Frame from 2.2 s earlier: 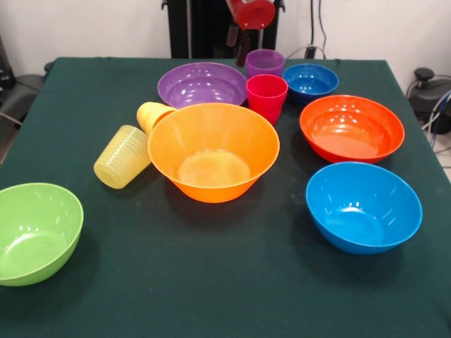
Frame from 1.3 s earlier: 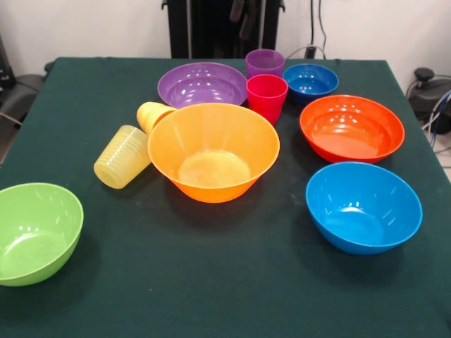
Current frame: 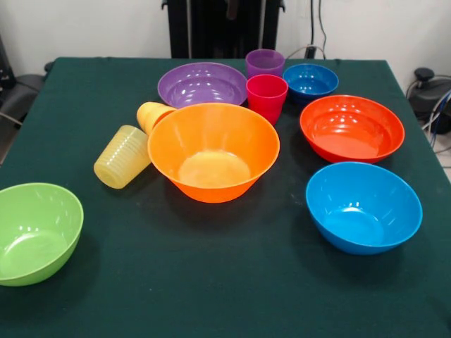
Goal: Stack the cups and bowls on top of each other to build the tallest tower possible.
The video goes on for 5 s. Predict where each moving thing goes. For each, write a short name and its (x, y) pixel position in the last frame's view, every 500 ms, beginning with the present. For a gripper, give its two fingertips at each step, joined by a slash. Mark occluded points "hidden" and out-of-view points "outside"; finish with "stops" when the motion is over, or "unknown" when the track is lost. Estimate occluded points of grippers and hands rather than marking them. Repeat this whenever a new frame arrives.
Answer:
red gripper with black fingers: (230, 19)/(227, 2) (272, 45)/(267, 27) (297, 59)/(290, 41) (291, 68)/(287, 51) (271, 68)/(269, 52) (257, 68)/(257, 52) (254, 73)/(256, 57) (258, 81)/(259, 65) (259, 83)/(260, 70) (257, 77)/(258, 73) (259, 77)/(260, 73)

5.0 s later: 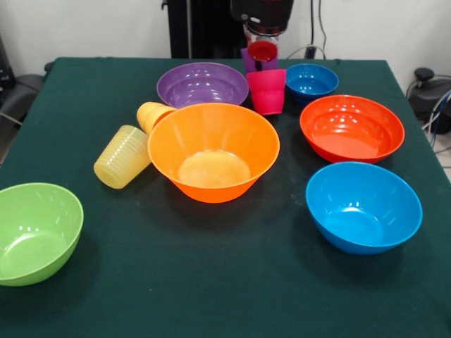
pink plastic cup: (267, 91) (267, 92) (267, 93) (266, 93) (266, 94) (268, 92) (270, 89) (271, 86) (270, 83) (271, 75) (269, 54)
translucent purple cup: (261, 68) (264, 68) (265, 68) (266, 67) (267, 64) (271, 62) (275, 58) (277, 53) (277, 51) (281, 41) (282, 21)
red gripper with black fingers: (259, 77)/(260, 73) (263, 78)/(263, 75) (263, 78)/(264, 75) (265, 79)/(266, 75) (267, 81)/(267, 76) (269, 80)/(270, 75) (272, 77)/(274, 72) (273, 73)/(275, 68) (273, 70)/(274, 65) (276, 61)/(277, 56) (275, 39)/(276, 34)

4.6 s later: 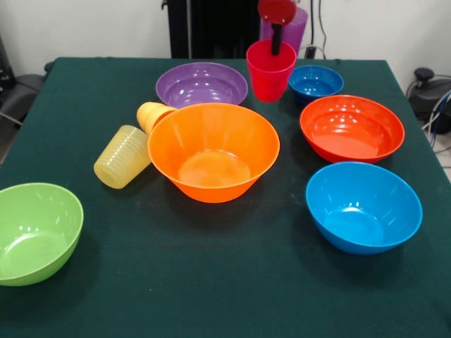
pink plastic cup: (271, 69) (269, 50) (268, 48) (255, 48) (239, 47) (221, 48) (217, 62) (217, 83) (216, 97) (217, 101) (219, 104)
translucent purple cup: (282, 33) (283, 18) (282, 17) (272, 16) (260, 14) (246, 15) (241, 28) (238, 45) (235, 58) (236, 62) (237, 64)
red gripper with black fingers: (275, 54)/(276, 49) (275, 35)/(276, 30) (274, 33)/(275, 28) (262, 32)/(264, 27) (247, 29)/(249, 24) (231, 29)/(233, 24) (227, 44)/(229, 39) (224, 66)/(227, 60) (222, 80)/(224, 75) (223, 84)/(225, 79) (226, 87)/(228, 81)

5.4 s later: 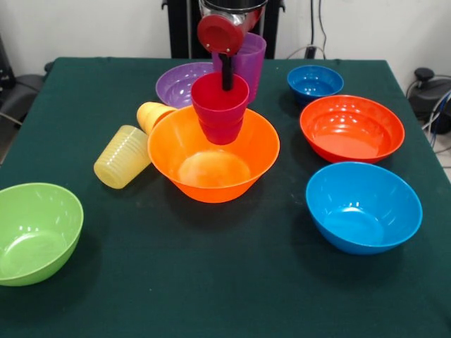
pink plastic cup: (221, 106) (222, 111) (217, 112) (205, 114) (195, 116) (197, 124) (199, 138) (204, 150) (210, 156) (216, 159) (216, 160)
translucent purple cup: (238, 67) (239, 71) (236, 72) (227, 73) (219, 75) (220, 83) (220, 97) (222, 109) (226, 118) (229, 120) (230, 121)
red gripper with black fingers: (227, 89)/(229, 84) (228, 94)/(230, 88) (224, 95)/(226, 89) (213, 96)/(216, 90) (204, 98)/(207, 92) (205, 106)/(208, 100) (207, 120)/(209, 115) (211, 132)/(213, 127) (216, 139)/(218, 134) (221, 142)/(223, 136) (221, 143)/(223, 137)

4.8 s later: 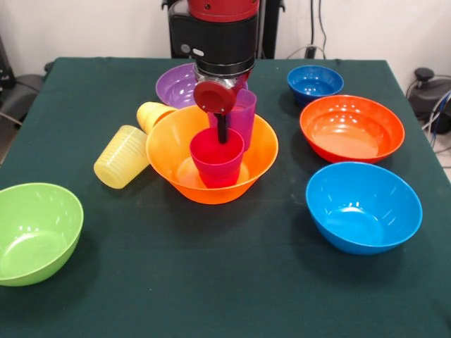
pink plastic cup: (218, 160) (214, 161) (202, 165) stops
translucent purple cup: (231, 120) (228, 123) (214, 131) (209, 134) (209, 134) (209, 134) (209, 134) (209, 134) (209, 134) (211, 139) (212, 139)
red gripper with black fingers: (223, 142)/(225, 137) (219, 144)/(221, 139) (206, 150)/(209, 144) (203, 154)/(205, 148) (203, 154)/(205, 148) (203, 154)/(205, 148) (203, 154)/(205, 148) (203, 154)/(205, 148) (202, 155)/(205, 146) (208, 168)/(212, 143) (211, 168)/(215, 144)

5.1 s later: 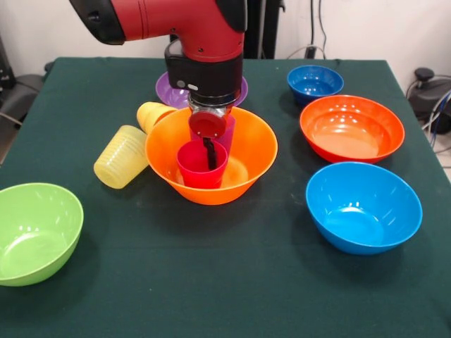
red gripper with black fingers: (212, 168)/(216, 144) (213, 165)/(216, 141) (209, 161)/(214, 136) (202, 154)/(209, 129) (198, 144)/(206, 124) (198, 134)/(206, 116) (200, 125)/(209, 107) (209, 115)/(218, 97) (238, 103)/(245, 85) (276, 90)/(282, 72) (291, 84)/(299, 64)

